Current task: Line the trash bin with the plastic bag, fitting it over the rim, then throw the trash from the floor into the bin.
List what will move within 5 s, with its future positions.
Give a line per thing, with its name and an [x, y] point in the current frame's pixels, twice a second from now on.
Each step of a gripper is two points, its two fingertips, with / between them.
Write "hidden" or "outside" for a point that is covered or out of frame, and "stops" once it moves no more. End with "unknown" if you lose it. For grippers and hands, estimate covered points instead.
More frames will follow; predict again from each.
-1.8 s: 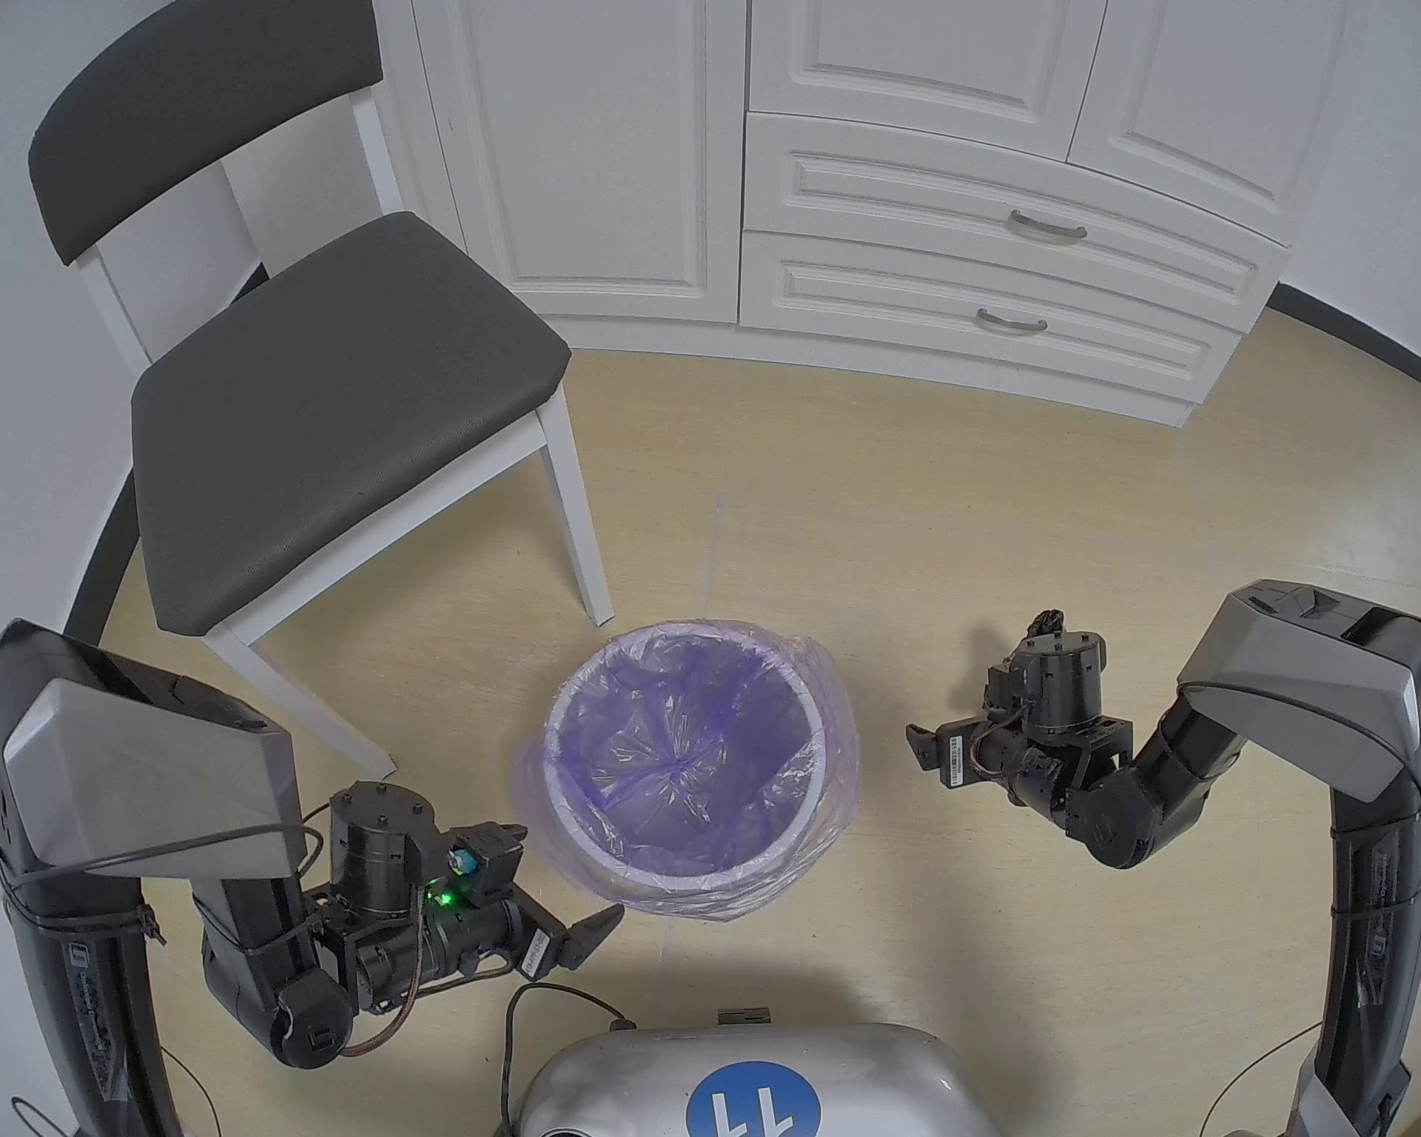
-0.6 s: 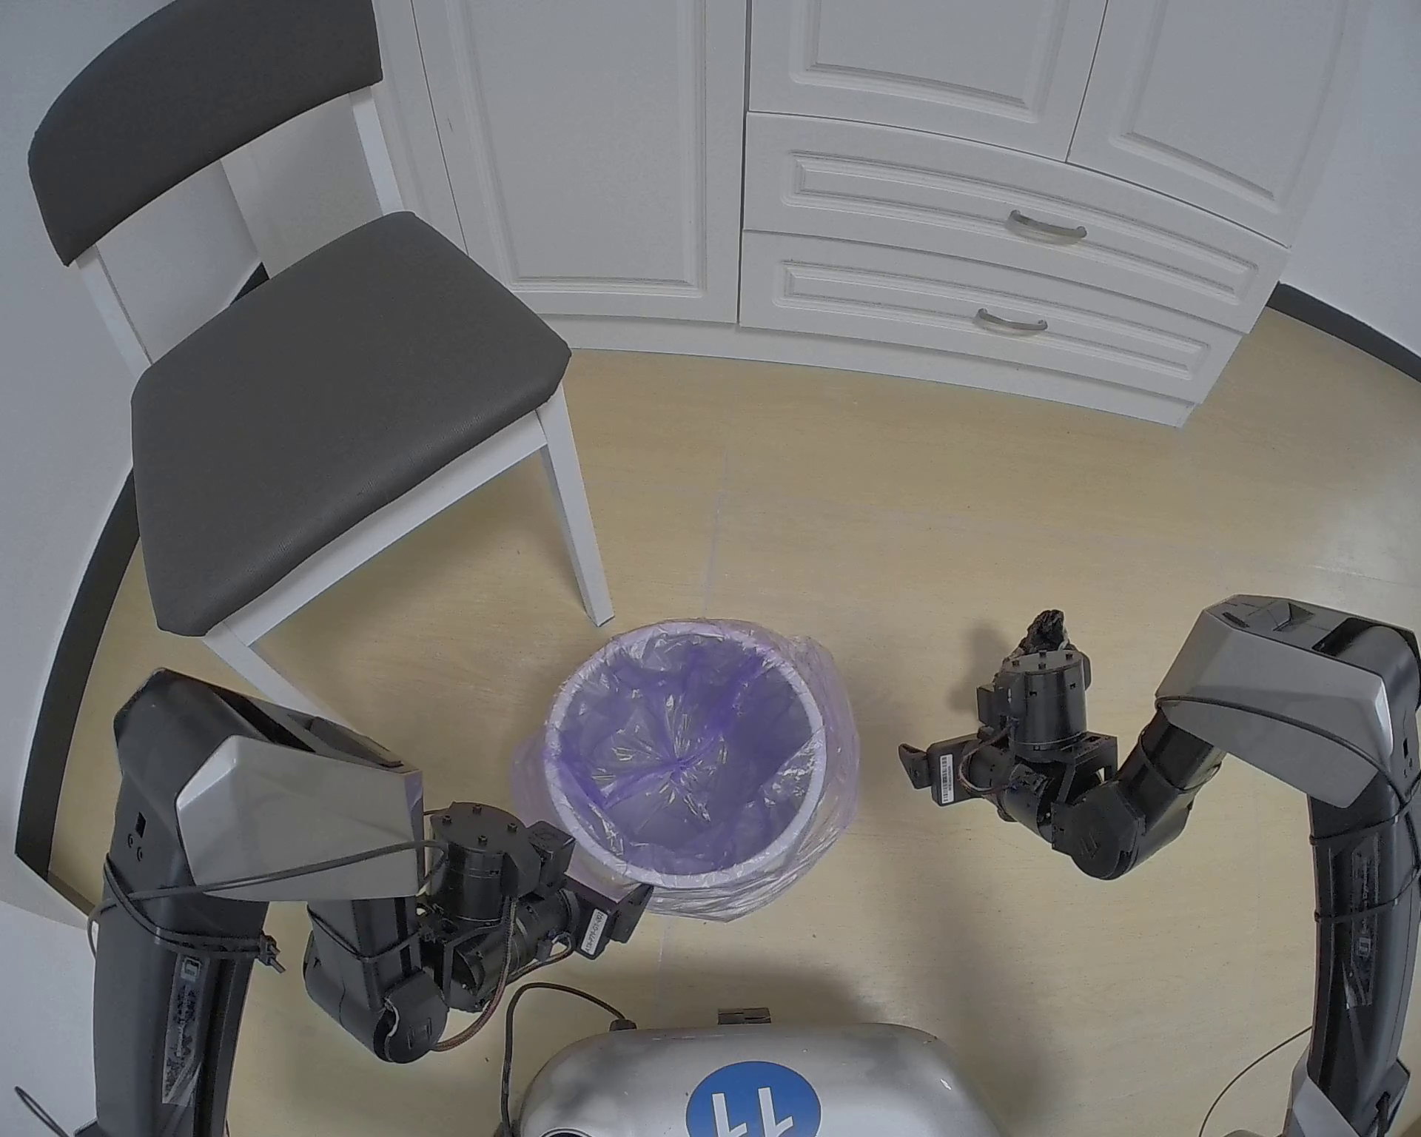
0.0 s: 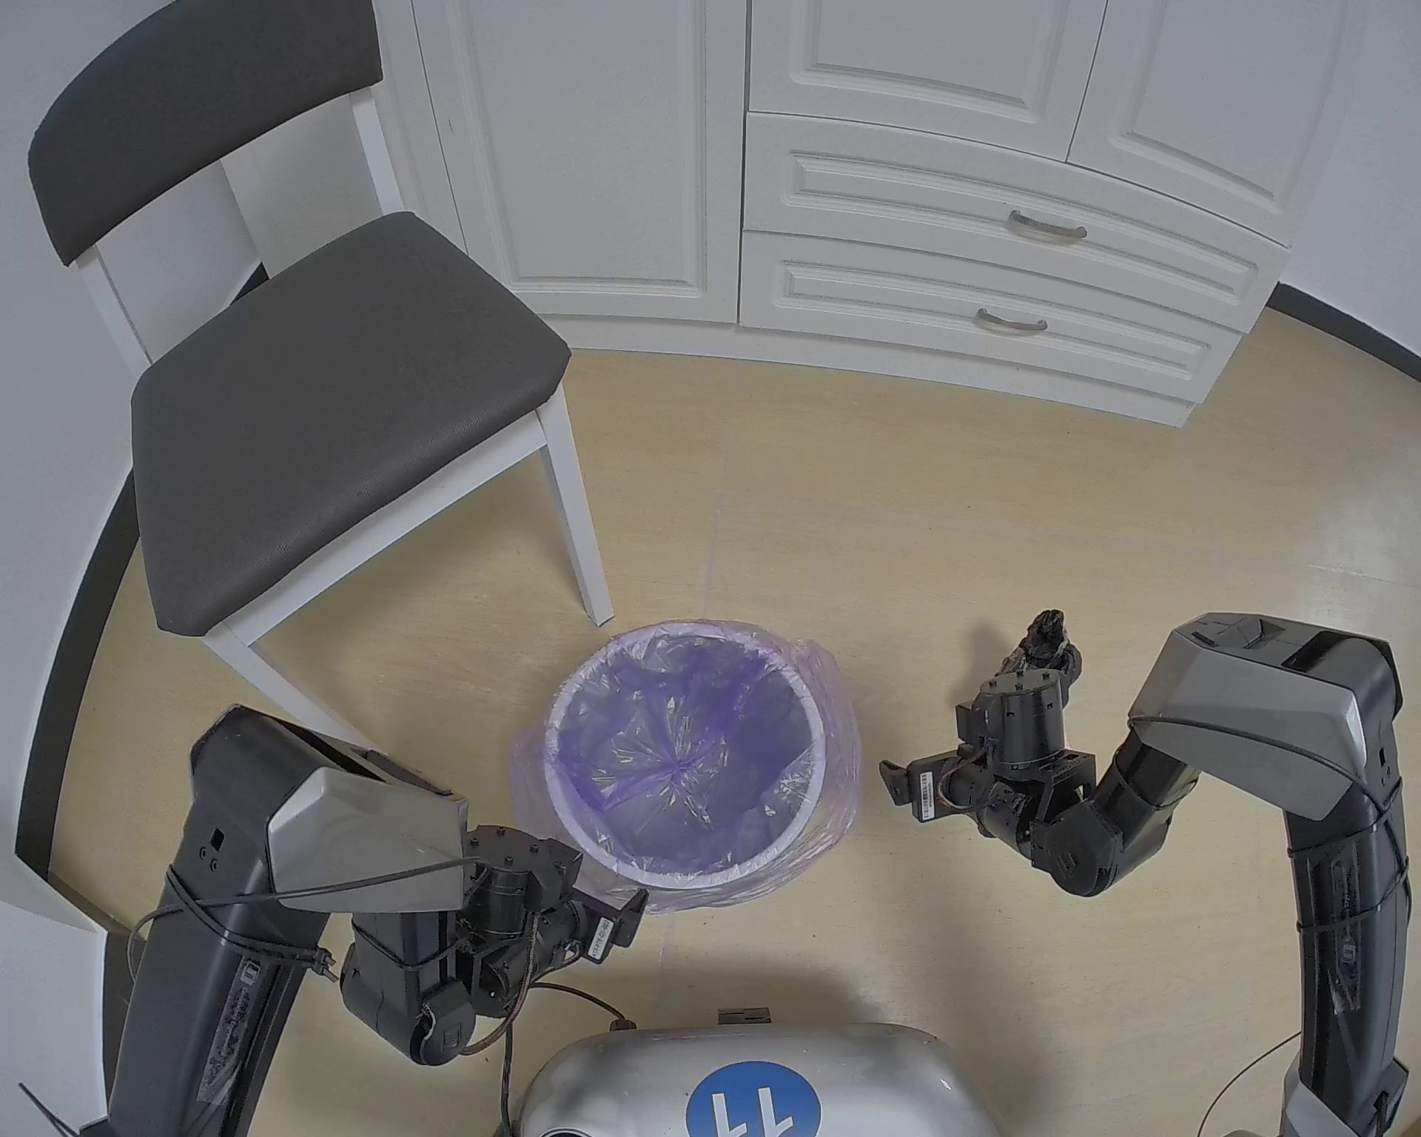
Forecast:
robot's left gripper: [545, 847]/[638, 893] [479, 800]/[571, 836] [457, 779]/[549, 813] [406, 749]/[498, 784] [404, 740]/[496, 775] [406, 734]/[497, 757] [407, 738]/[497, 759] [403, 737]/[494, 757] [401, 736]/[491, 755] [411, 746]/[499, 763] [453, 743]/[538, 759]
robot's right gripper: [890, 766]/[980, 742] [877, 773]/[967, 749] [810, 802]/[902, 783] [766, 889]/[860, 856] [801, 894]/[892, 847] [816, 789]/[911, 770] [791, 833]/[880, 819] [801, 833]/[891, 824] [826, 798]/[916, 794] [834, 810]/[928, 799] [850, 786]/[946, 762]

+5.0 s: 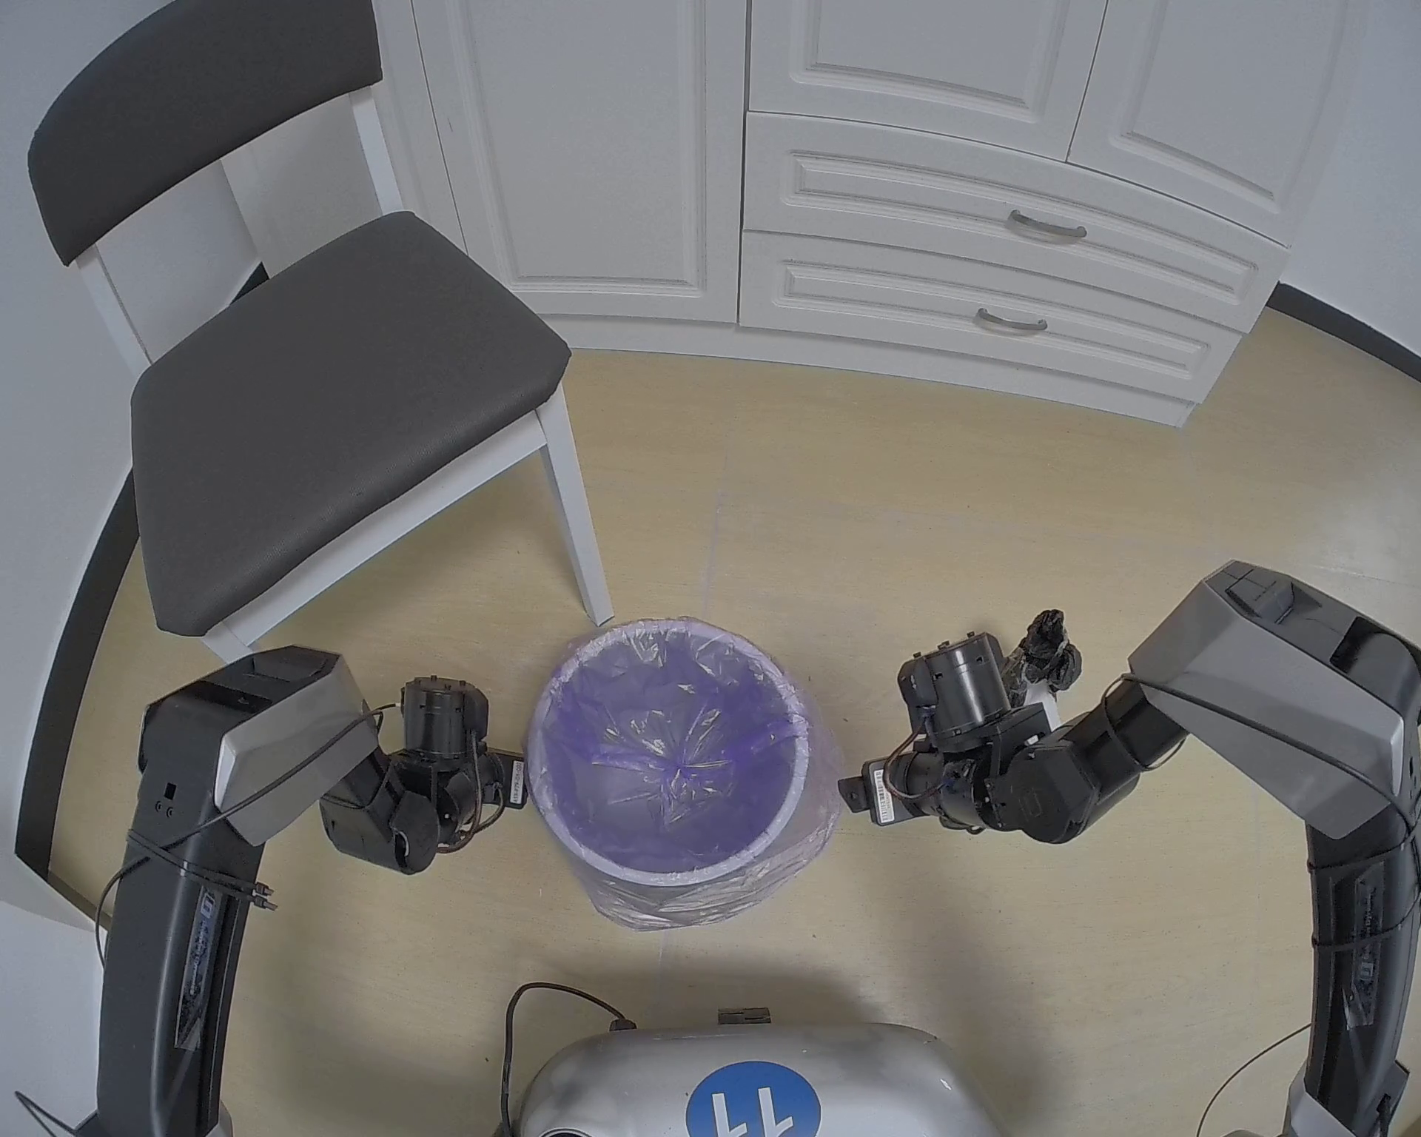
robot's left gripper: [453, 743]/[538, 759] [465, 737]/[550, 753] [406, 746]/[495, 765] [423, 699]/[509, 715] [459, 731]/[544, 750] [417, 724]/[505, 731] [387, 719]/[479, 724] [382, 716]/[476, 723] [369, 724]/[471, 734] [316, 792]/[425, 812] [311, 745]/[427, 775]
robot's right gripper: [850, 786]/[946, 762] [861, 770]/[956, 745] [864, 767]/[959, 743] [860, 770]/[954, 745] [870, 752]/[965, 727] [842, 755]/[936, 731] [788, 792]/[874, 775] [808, 792]/[896, 774] [864, 736]/[956, 704] [987, 765]/[1086, 722] [1094, 777]/[1191, 732]

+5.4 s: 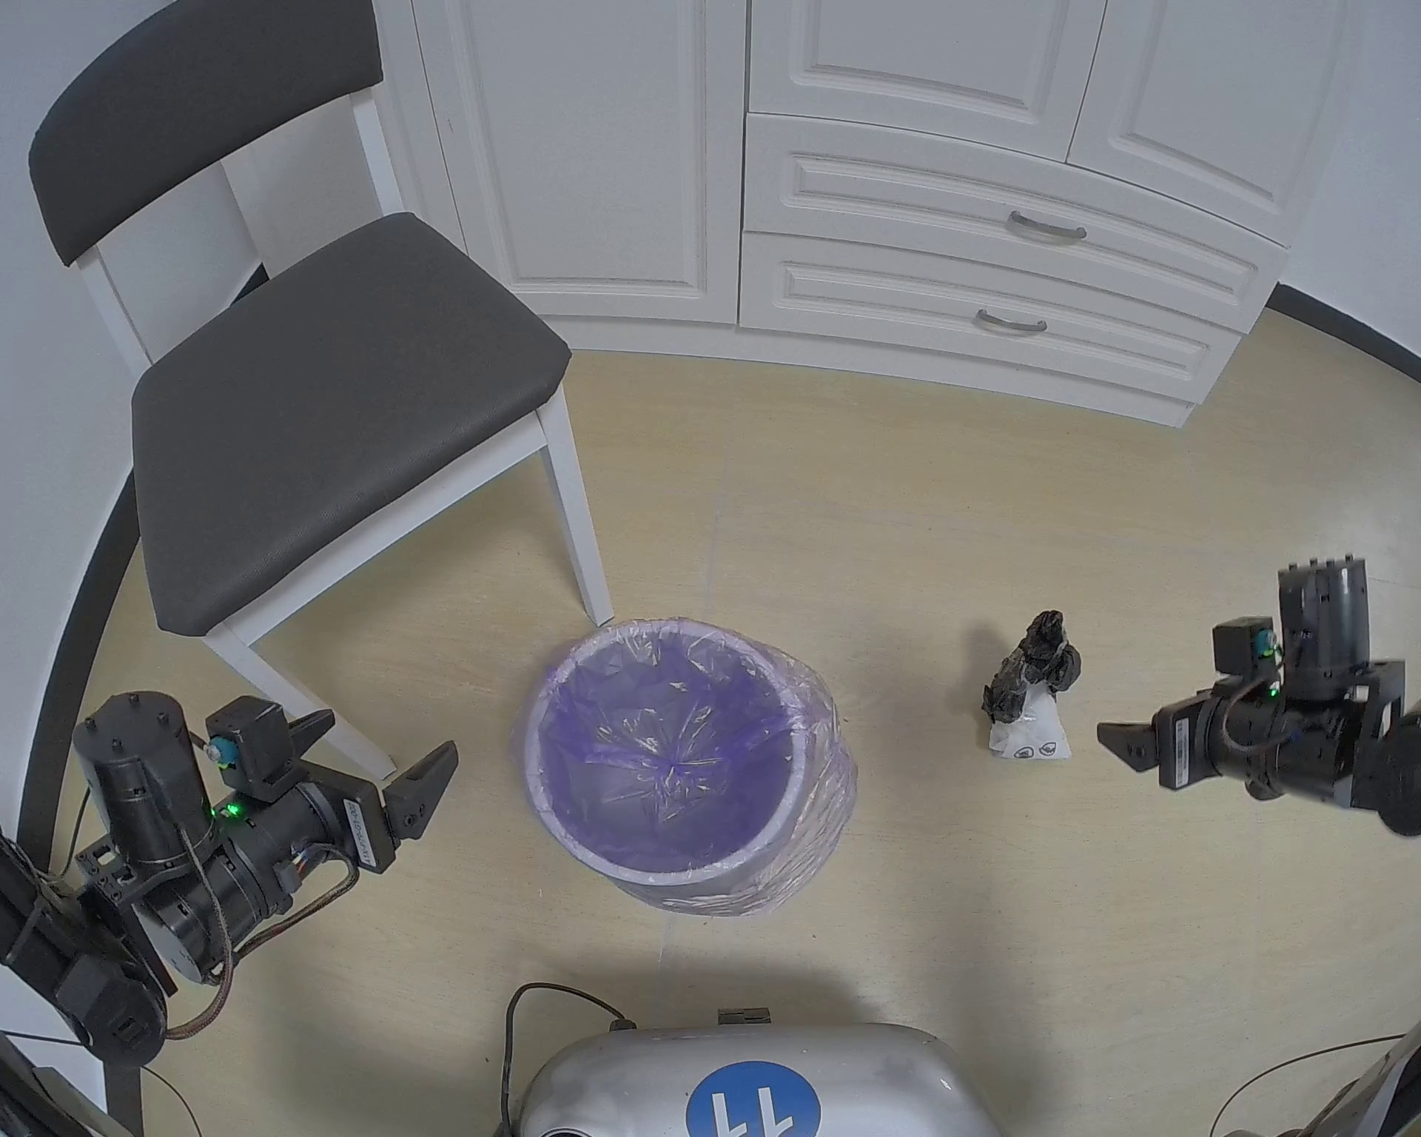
crumpled black and white trash: [1032, 691] [1032, 691] [1032, 691] [1032, 691] [1032, 691] [1032, 691] [1048, 672] [1067, 649] [1067, 625] [1054, 601] [1016, 555]
robot's left gripper: [330, 719]/[447, 748] [278, 687]/[397, 716] [193, 628]/[304, 655] [194, 635]/[307, 667] [205, 646]/[320, 681] [209, 651]/[324, 686] [210, 652]/[325, 687] [208, 650]/[324, 687] [209, 654]/[325, 695] [213, 659]/[331, 703] [216, 660]/[334, 707]
robot's right gripper: [1106, 731]/[1200, 700] [1110, 586]/[1195, 594] [1077, 591]/[1153, 603] [1040, 615]/[1112, 633] [1020, 640]/[1092, 656] [1018, 641]/[1089, 660] [1028, 662]/[1053, 670] [1059, 637]/[1063, 638] [1111, 561]/[1116, 561] [1113, 552]/[1120, 550] [1050, 537]/[1056, 534]

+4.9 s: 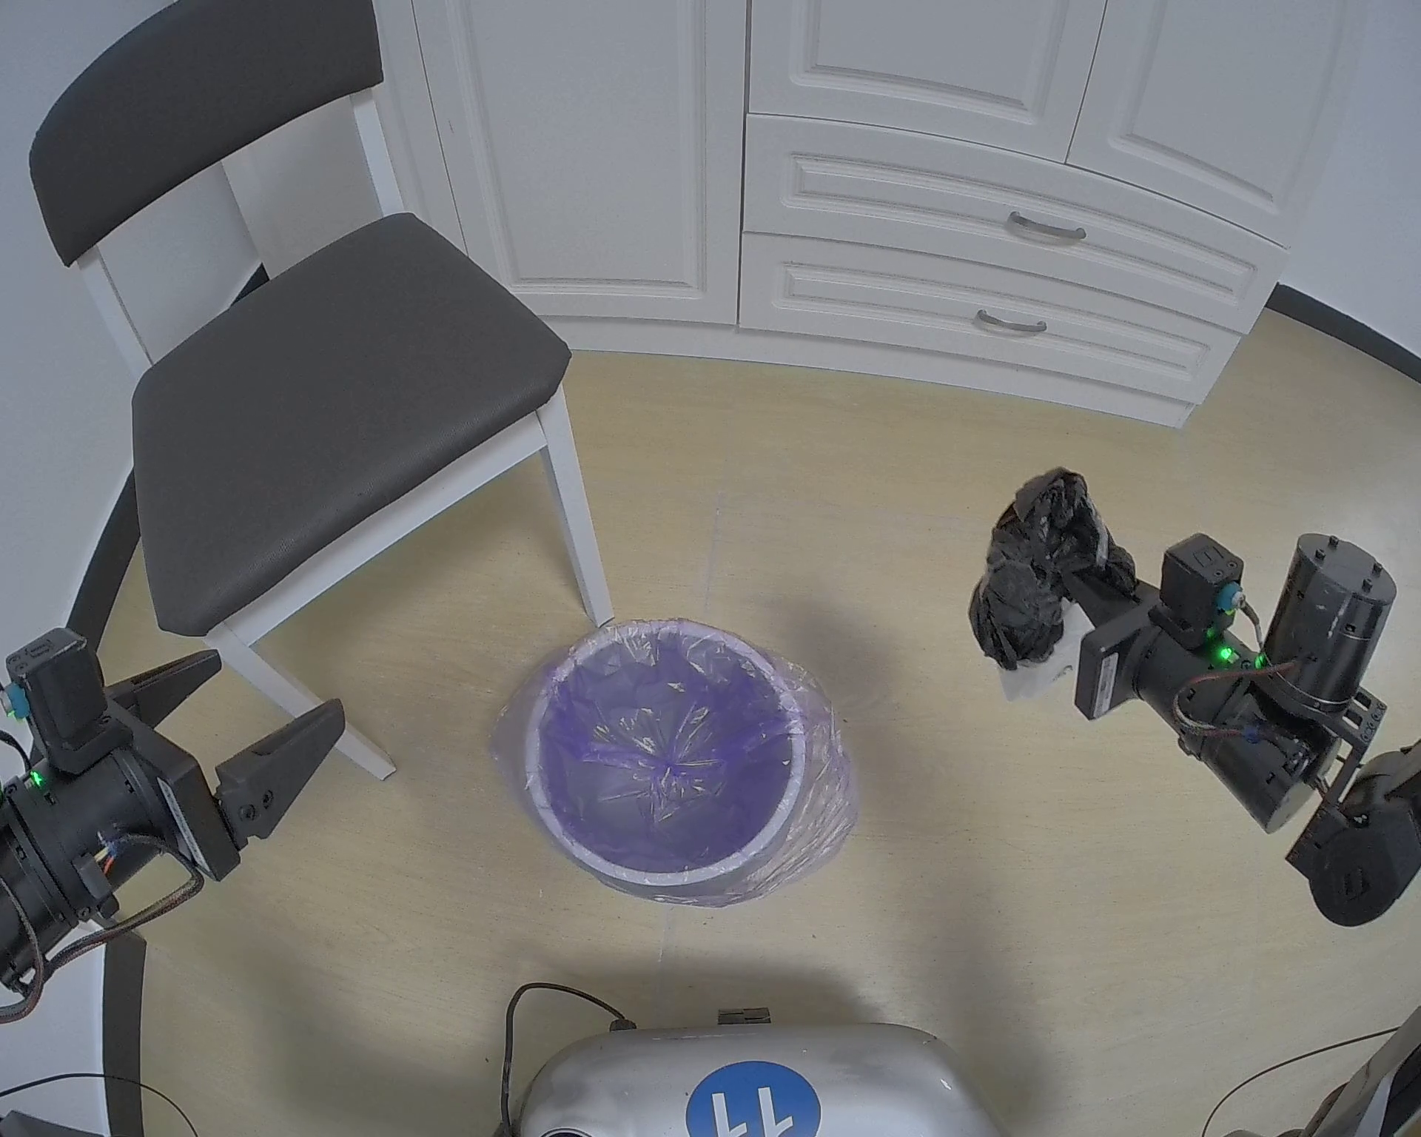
crumpled black and white trash: [1044, 582] [846, 533] [750, 651] [654, 720] [617, 702] [628, 713] [653, 725] [688, 722] [664, 701] [630, 684] [642, 722]
robot's left gripper: [216, 660]/[334, 707] [217, 660]/[334, 708] [227, 653]/[348, 714] [230, 660]/[353, 736] [220, 653]/[342, 729] stops
robot's right gripper: [1069, 568]/[1076, 565] [871, 525]/[878, 524] [764, 644]/[771, 642] [663, 720]/[669, 716] [619, 685]/[624, 682] [636, 695]/[641, 693] [667, 712]/[672, 710] [713, 705]/[718, 703] [663, 705]/[669, 703] [646, 675]/[651, 673] [655, 714]/[660, 711]

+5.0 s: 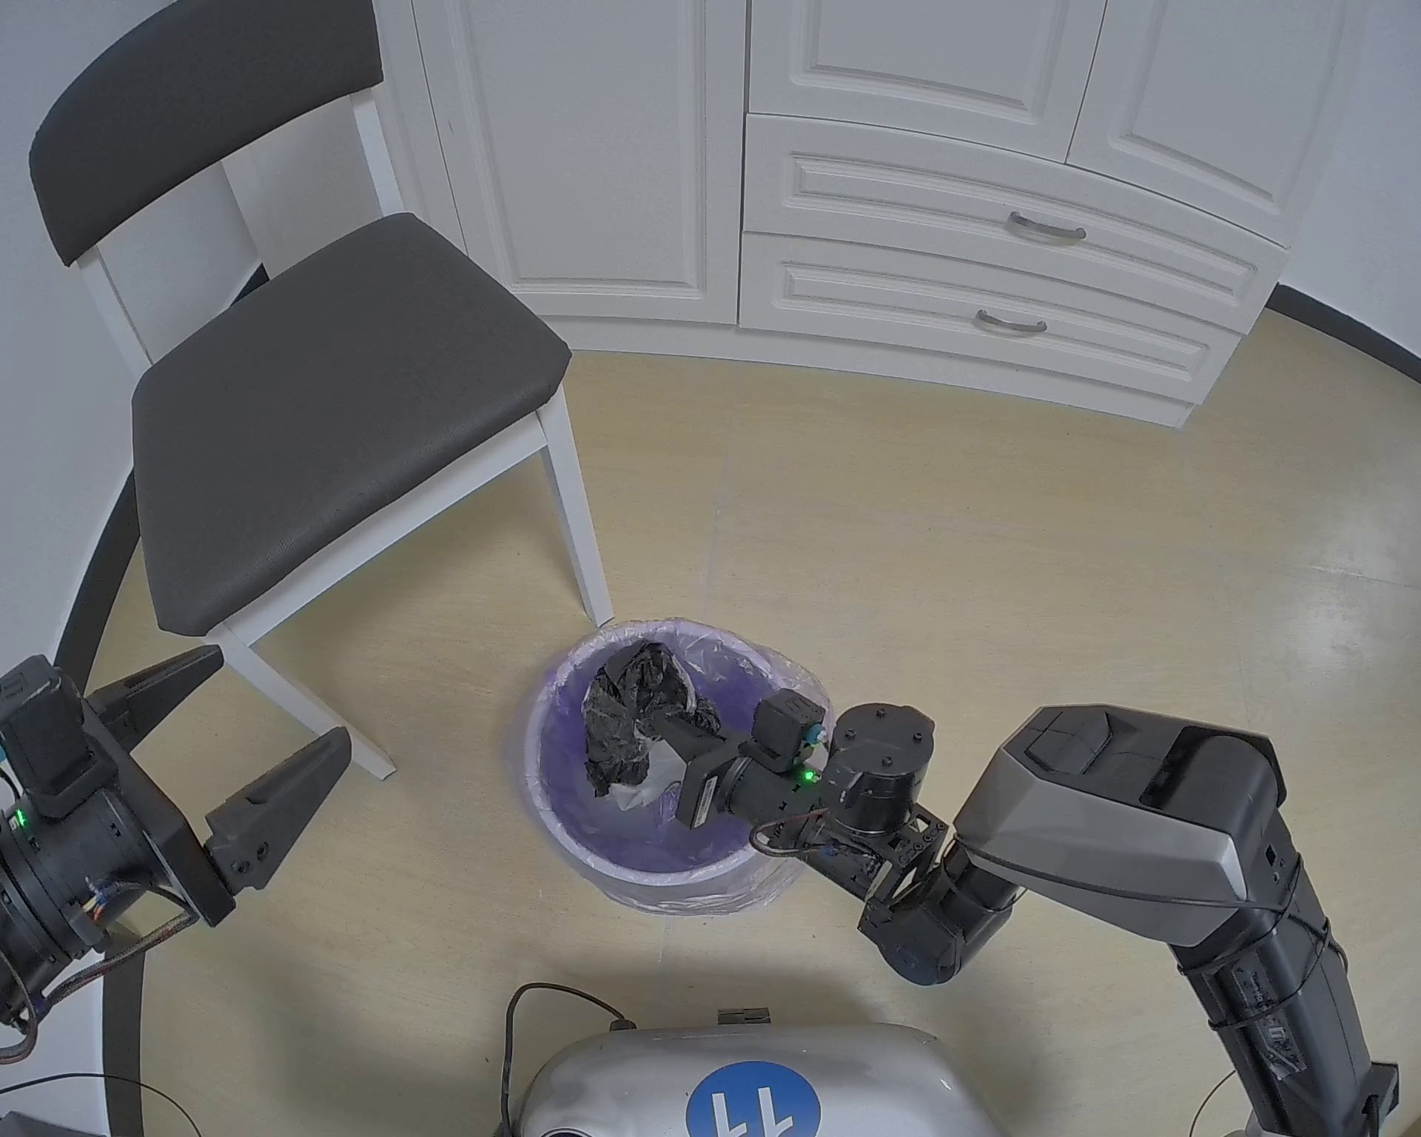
crumpled black and white trash: [642, 722] [647, 734] [652, 745] [659, 750] [666, 755] [663, 741] [663, 744] [655, 761] [645, 765] stops
robot's right gripper: [655, 714]/[660, 711] [672, 743]/[677, 740] [659, 730]/[664, 728] [684, 731]/[689, 729] [679, 755]/[684, 753] [673, 723]/[678, 721] [685, 726]/[690, 724] [641, 750]/[724, 716] [639, 734]/[728, 692] [536, 772]/[643, 717] [465, 744]/[579, 706]

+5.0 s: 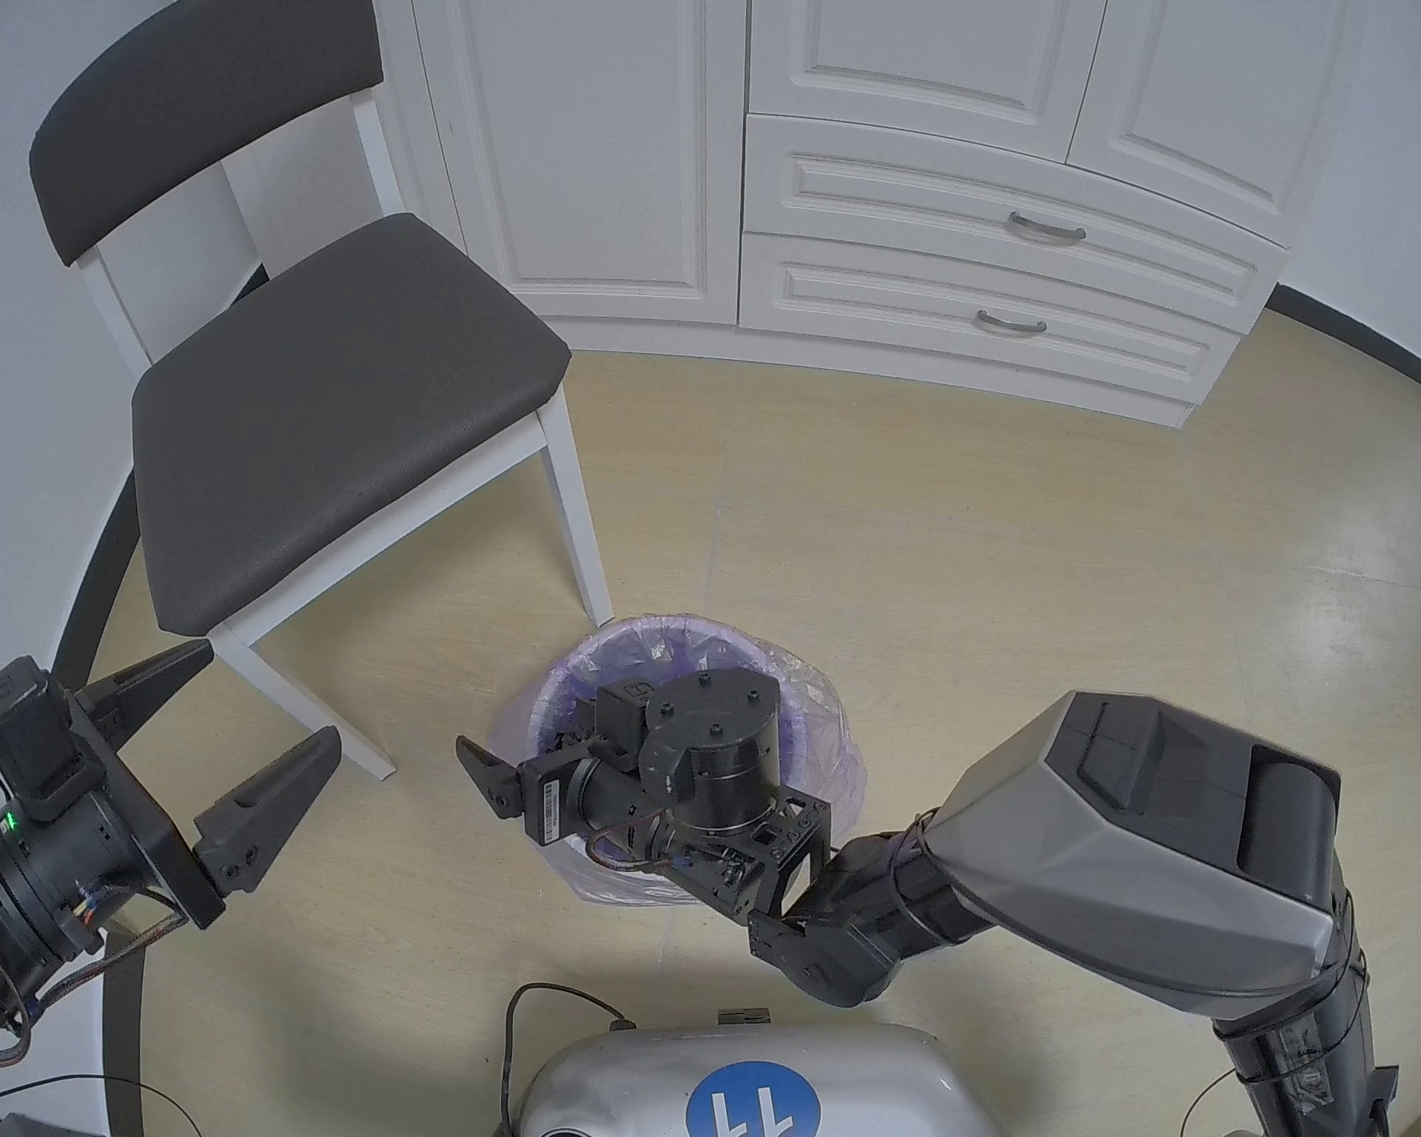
robot's left gripper: [207, 650]/[329, 733] [207, 651]/[329, 735] [207, 651]/[329, 735] [206, 651]/[328, 735] [206, 649]/[328, 733] [206, 653]/[328, 737] [215, 688]/[338, 779] [154, 756]/[270, 820] [51, 762]/[156, 812] outside/[76, 886] [19, 929]/[113, 961]
robot's right gripper: [465, 744]/[579, 706] [513, 758]/[519, 756] [537, 791]/[542, 789] [585, 777]/[590, 774] [627, 732]/[632, 729] [650, 751]/[655, 748] [761, 756]/[868, 697] [1130, 689]/[1233, 650] [1392, 664]/outside outside [1384, 905]/outside

